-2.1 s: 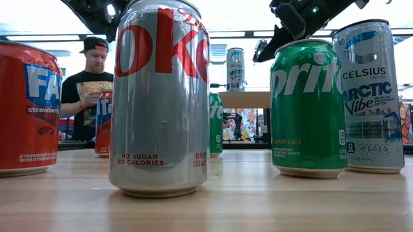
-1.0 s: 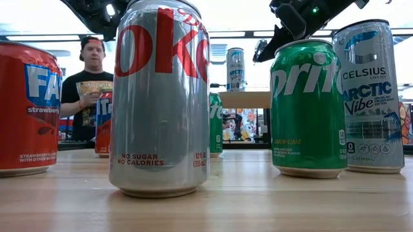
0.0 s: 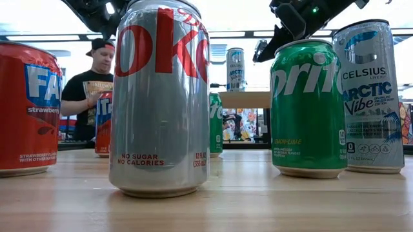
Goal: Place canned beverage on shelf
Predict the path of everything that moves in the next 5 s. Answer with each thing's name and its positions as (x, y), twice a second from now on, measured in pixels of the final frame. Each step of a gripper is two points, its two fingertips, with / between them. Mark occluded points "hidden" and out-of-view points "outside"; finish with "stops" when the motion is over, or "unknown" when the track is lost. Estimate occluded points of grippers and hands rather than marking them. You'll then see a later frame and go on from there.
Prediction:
robot's left gripper: (192, 70)/(192, 70) (192, 65)/(192, 65) (192, 63)/(192, 63) (194, 57)/(194, 57) (198, 63)/(198, 63) (197, 66)/(197, 66) (193, 68)/(193, 68) (189, 68)/(189, 68) (190, 65)/(190, 65) (201, 61)/(201, 61) (199, 67)/(199, 67)

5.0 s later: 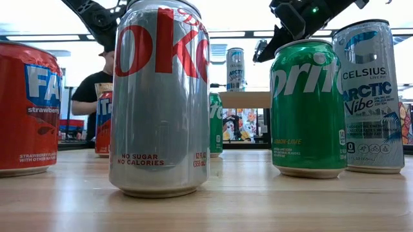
robot's left gripper: (199, 67)/(199, 67) (192, 68)/(192, 68) (189, 71)/(189, 71) (192, 69)/(192, 69) (188, 71)/(188, 71) (192, 71)/(192, 71) (193, 70)/(193, 70) (196, 71)/(196, 71) (197, 71)/(197, 71) (192, 62)/(192, 62) (172, 29)/(172, 29)
robot's right gripper: (258, 60)/(258, 60) (258, 60)/(258, 60) (258, 60)/(258, 60) (258, 60)/(258, 60) (258, 60)/(258, 60) (258, 60)/(258, 60) (258, 60)/(258, 60) (258, 60)/(258, 60) (258, 60)/(258, 60) (257, 59)/(257, 59) (238, 30)/(239, 30)

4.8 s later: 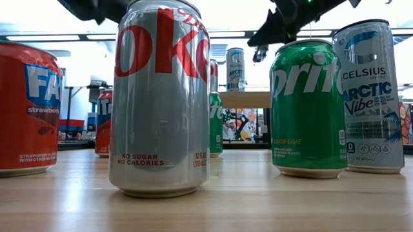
robot's left gripper: (182, 39)/(182, 39) (160, 19)/(160, 19) (140, 13)/(140, 13) (136, 14)/(136, 14) (139, 18)/(139, 18) (139, 17)/(139, 17) (139, 17)/(139, 17) (139, 17)/(139, 17) (139, 17)/(139, 17) (140, 15)/(140, 15) (152, 7)/(152, 7)
robot's right gripper: (247, 43)/(247, 43) (221, 27)/(221, 27) (207, 39)/(207, 39) (203, 52)/(203, 52) (205, 55)/(205, 55) (203, 55)/(203, 55) (200, 55)/(200, 55) (195, 60)/(195, 60) (198, 61)/(198, 61) (198, 40)/(198, 40) (213, 15)/(213, 15)

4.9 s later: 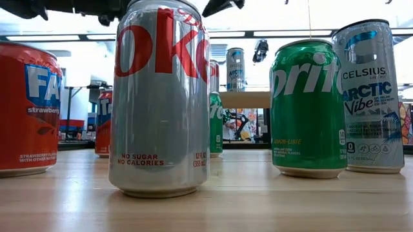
robot's left gripper: (150, 9)/(150, 9) outside (157, 23)/(157, 23) (109, 56)/(109, 56) (112, 60)/(119, 53) (111, 75)/(122, 70) (114, 91)/(126, 91) (116, 96)/(130, 97) (115, 90)/(127, 91) (116, 97)/(129, 98) (114, 110)/(129, 113)
robot's right gripper: (205, 16)/(205, 16) (235, 19)/(235, 19) (244, 26)/(244, 26) stops

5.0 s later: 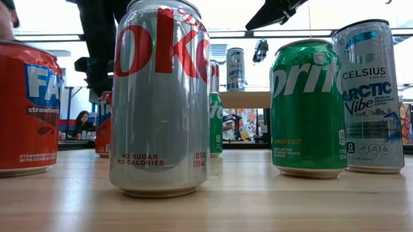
red Fanta can: (114, 124) (114, 124) (123, 100) hidden hidden hidden hidden hidden hidden hidden hidden
robot's left gripper: (114, 110)/(129, 113) (115, 110)/(128, 113) (128, 85)/(139, 80) (148, 44)/(157, 32) (160, 25)/(170, 13) (156, 33)/(169, 24) (155, 54)/(167, 49) (151, 61)/(164, 58) (151, 64)/(165, 61) stops

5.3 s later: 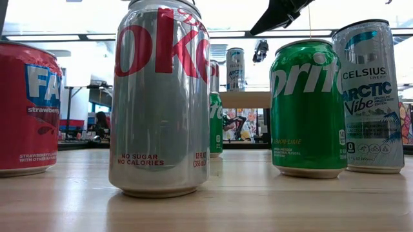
robot's left gripper: (153, 63)/(168, 61) (154, 62)/(169, 60) (155, 61)/(171, 59) (152, 50)/(166, 51) (158, 21)/(172, 17) (160, 15)/(173, 9) (134, 27)/(147, 23) (131, 33)/(134, 32) (137, 45)/(137, 45) (136, 50)/(136, 50) (136, 50)/(136, 50)
robot's right gripper: (250, 33)/(250, 33) (250, 33)/(250, 33) (250, 33)/(250, 33) (244, 25)/(244, 25) (237, 10)/(237, 10) (208, 17)/(208, 17) (173, 35)/(173, 35) (171, 52)/(171, 52) (180, 55)/(180, 55) (174, 60)/(174, 60) (171, 56)/(171, 56)

